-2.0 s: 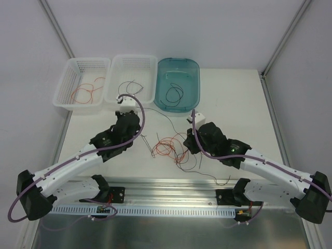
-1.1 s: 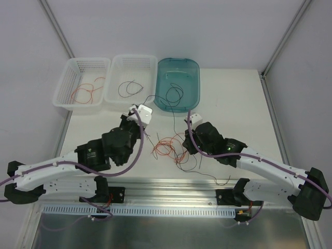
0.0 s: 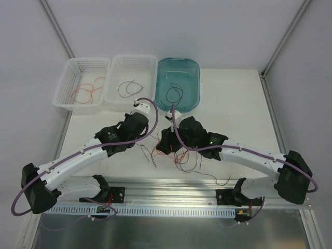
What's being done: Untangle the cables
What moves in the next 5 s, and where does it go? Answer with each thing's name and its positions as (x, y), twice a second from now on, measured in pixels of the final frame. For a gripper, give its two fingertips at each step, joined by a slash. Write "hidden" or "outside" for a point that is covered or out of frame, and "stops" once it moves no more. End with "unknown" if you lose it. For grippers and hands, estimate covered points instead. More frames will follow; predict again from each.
dark purple cable: (163, 149) (163, 150) (162, 151) (162, 151) (162, 151) (162, 148) (158, 145) (155, 145) stops
robot's left gripper: (133, 125)/(133, 125) (134, 126)/(135, 126) (132, 132)/(133, 133) (133, 134)/(134, 134) (133, 133)/(134, 133) (132, 140)/(133, 140) (136, 140)/(137, 140) (120, 131)/(120, 131) (125, 128)/(126, 128) stops
robot's right gripper: (157, 147)/(163, 143) (145, 157)/(148, 155) (155, 143)/(155, 143) (150, 151)/(158, 146) (150, 158)/(150, 157) (165, 136)/(165, 136) (175, 147)/(175, 147) (191, 149)/(191, 149) (166, 160)/(170, 156) (188, 153)/(195, 150) (191, 159)/(195, 157)

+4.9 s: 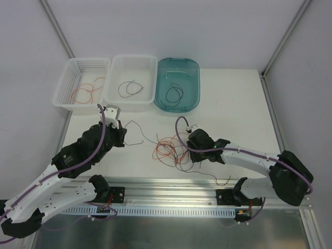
dark purple cable: (155, 146) (156, 146) (167, 133) (171, 128) (168, 134) (161, 144) (160, 146) (161, 148) (160, 147) (160, 147) (156, 150)
brown cable: (195, 166) (195, 166) (193, 159) (190, 157) (188, 159) stops
short orange cable: (176, 148) (176, 148) (186, 141) (190, 139) (189, 142) (186, 147) stops
long orange cable: (166, 149) (166, 149) (173, 147) (178, 147) stops
black cable: (175, 152) (175, 152) (179, 147) (183, 145) (185, 149) stops
robot's left gripper: (126, 129)/(127, 129) (128, 130)/(128, 130) (131, 131)/(132, 131) (140, 130)/(141, 130) (154, 132)/(155, 132) (161, 137)/(163, 137) (155, 141)/(157, 142) (156, 143)/(160, 145) (152, 141)/(160, 145) (156, 149)/(164, 152) (156, 143)/(156, 143)
robot's right gripper: (191, 157)/(195, 156) (189, 156)/(192, 155) (194, 132)/(194, 132) (190, 109)/(190, 109) (166, 112)/(166, 112) (156, 130)/(156, 130) (156, 133)/(156, 133) (155, 133)/(155, 133) (156, 132)/(156, 132) (156, 133)/(156, 133) (162, 138)/(168, 135)

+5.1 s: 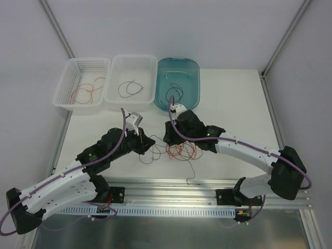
dark purple cable: (155, 150) (145, 150) (130, 141) (137, 142) (137, 155) (133, 160) (132, 160) (131, 159) (134, 149) (139, 118) (135, 88)
robot's left gripper: (155, 140)/(155, 141) (142, 128)/(142, 128) (123, 118)/(123, 118) (141, 123)/(141, 124) (143, 147)/(143, 147) (146, 156)/(147, 156) (141, 154)/(146, 155) (143, 151)/(145, 151) (143, 149)/(144, 149) (142, 110)/(143, 110) (132, 55)/(133, 55)
robot's right gripper: (164, 139)/(171, 136) (179, 148)/(182, 147) (196, 147)/(198, 147) (193, 139)/(201, 137) (192, 144)/(203, 141) (191, 145)/(201, 142) (190, 146)/(201, 142) (191, 147)/(202, 144) (192, 147)/(202, 143) (192, 147)/(203, 143) (195, 146)/(206, 143)

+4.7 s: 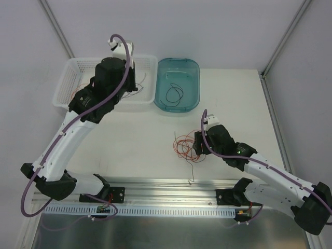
brown cable: (190, 159) (190, 159) (190, 159) (190, 159) (186, 159) (183, 159) (183, 159) (182, 160) (181, 161) (181, 163) (178, 163)
short orange cable: (190, 146) (190, 146) (190, 146) (190, 146) (184, 145) (179, 143) (180, 142) (180, 143) (178, 146) (175, 148) (175, 148)
long orange cable: (185, 147) (185, 147) (185, 147) (185, 147) (180, 145) (174, 141) (175, 141) (176, 142) (172, 144) (167, 145) (155, 143)
black cable: (188, 149) (188, 149) (188, 149) (188, 149) (183, 147) (176, 144) (176, 144) (176, 145) (172, 147) (166, 149) (153, 148)
robot's left gripper: (134, 75)/(135, 76) (135, 62)/(136, 63) (125, 73)/(138, 76) (124, 87)/(143, 89) (138, 144)/(154, 148) (144, 147)/(160, 152) (160, 134)/(175, 141) (163, 140)/(168, 142) (160, 146)/(161, 146) (158, 146)/(158, 146) (138, 142)/(139, 142)
robot's right gripper: (193, 146)/(204, 142) (197, 147)/(208, 144) (201, 148)/(212, 145) (198, 152)/(209, 149) (189, 155)/(198, 153) (172, 150)/(179, 146) (190, 149)/(198, 147) (189, 146)/(197, 145) (180, 143)/(188, 143) (178, 143)/(184, 143) (189, 146)/(189, 146)

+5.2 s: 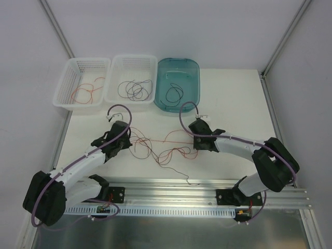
brown cable: (175, 164) (175, 164) (175, 164) (177, 163) (184, 153) (191, 144) (220, 138) (240, 133) (208, 139) (193, 141) (187, 138)
short orange cable: (175, 148) (173, 145) (171, 143) (170, 140) (171, 135) (172, 130) (227, 128) (263, 129) (203, 137) (192, 140) (182, 138)
long orange cable: (146, 141) (147, 140) (147, 140) (148, 140) (146, 139) (144, 138) (138, 136) (132, 135) (132, 138) stops
black cable: (143, 147) (145, 148) (146, 148) (148, 148) (147, 146) (147, 144) (138, 144) (131, 144) stops
robot's left gripper: (127, 141)/(128, 141) (132, 143)/(133, 143) (140, 146)/(140, 146) (140, 146)/(141, 146) (140, 146)/(140, 146) (135, 145)/(135, 145) (125, 143)/(126, 143) (120, 141)/(122, 141) (127, 141)/(144, 140) (158, 139)/(170, 147) (171, 139)/(182, 151)
robot's right gripper: (198, 145)/(198, 145) (192, 142)/(197, 141) (160, 150)/(166, 147) (158, 154)/(164, 152) (164, 151)/(164, 151) (191, 128)/(191, 128) (253, 115)/(253, 115) (241, 108)/(241, 108) (198, 130)/(198, 130) (186, 126)/(186, 126) (184, 124)/(184, 124)

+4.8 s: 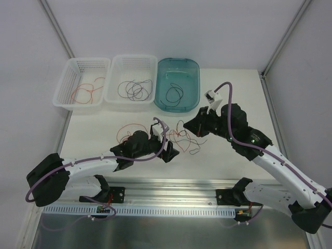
brown cable: (187, 139) (186, 137) (190, 135) (198, 133) (210, 133) (214, 134) (204, 139) (182, 143) (174, 144) stops
short orange cable: (183, 139) (182, 138) (178, 136) (172, 132) (163, 129) (150, 127) (141, 129) (147, 141) (149, 145) (148, 145) (147, 145)
robot's left gripper: (168, 140)/(179, 151) (174, 140)/(186, 151) (182, 139)/(189, 145) (161, 135)/(162, 136) (122, 131)/(123, 131) (104, 127)/(104, 127) (94, 122)/(95, 122) (127, 134)/(128, 134) stops
robot's right gripper: (184, 125)/(184, 125) (183, 122)/(183, 122) (180, 123)/(180, 123) (218, 115)/(218, 115) (248, 122)/(248, 122) (255, 125)/(255, 125) (241, 128)/(241, 128) (201, 146)/(210, 145) (167, 150)/(173, 142) (155, 163)/(158, 155) (153, 159)/(156, 153)

